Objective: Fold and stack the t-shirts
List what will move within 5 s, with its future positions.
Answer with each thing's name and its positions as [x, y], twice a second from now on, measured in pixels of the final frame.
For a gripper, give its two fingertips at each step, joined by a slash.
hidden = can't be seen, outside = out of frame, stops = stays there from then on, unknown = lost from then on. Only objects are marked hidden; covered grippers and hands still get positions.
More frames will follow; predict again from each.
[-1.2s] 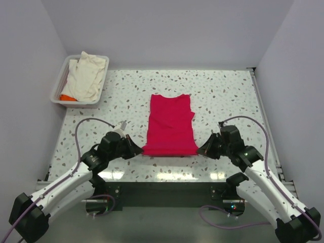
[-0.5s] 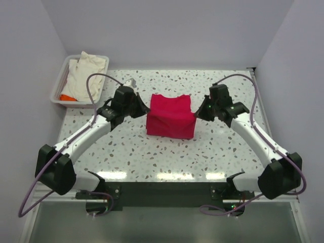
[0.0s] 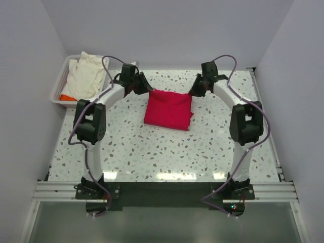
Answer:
red t-shirt: [169, 110] [169, 110] [169, 109] [169, 108] [169, 107] [169, 107] [169, 107] [170, 107] [180, 109] [211, 121] [230, 135]
robot's left gripper: [149, 91]/[152, 89] [144, 88]/[148, 87] [154, 98]/[155, 97] [152, 96]/[157, 94] [145, 83]/[153, 81] [141, 96]/[150, 94] [137, 106]/[146, 104] [133, 109]/[143, 108] [132, 110]/[142, 109] [133, 114]/[143, 113] [134, 115]/[143, 114]
robot's right gripper: [189, 93]/[192, 94] [188, 88]/[196, 91] [180, 101]/[185, 103] [187, 97]/[192, 99] [187, 95]/[197, 98] [188, 111]/[199, 113] [183, 114]/[191, 116] [186, 114]/[187, 115] [196, 118]/[197, 118] [233, 134]/[234, 135] [251, 157]/[251, 157]

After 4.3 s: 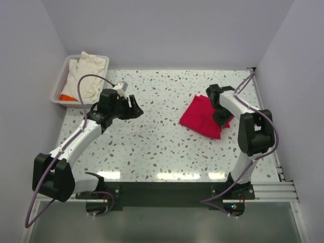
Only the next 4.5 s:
red t-shirt: [205, 117] [224, 131] [243, 145] [242, 148] [242, 150] [242, 150] [242, 149] [243, 147] [245, 145] [246, 142]
robot's right gripper: [222, 127]/[223, 128] [248, 154]/[249, 155] [250, 160]/[250, 161] [245, 149]/[255, 162] [227, 132]/[238, 143] [225, 130]/[234, 142] [231, 126]/[238, 140] [239, 125]/[244, 140] [242, 122]/[246, 136] [243, 119]/[247, 134]

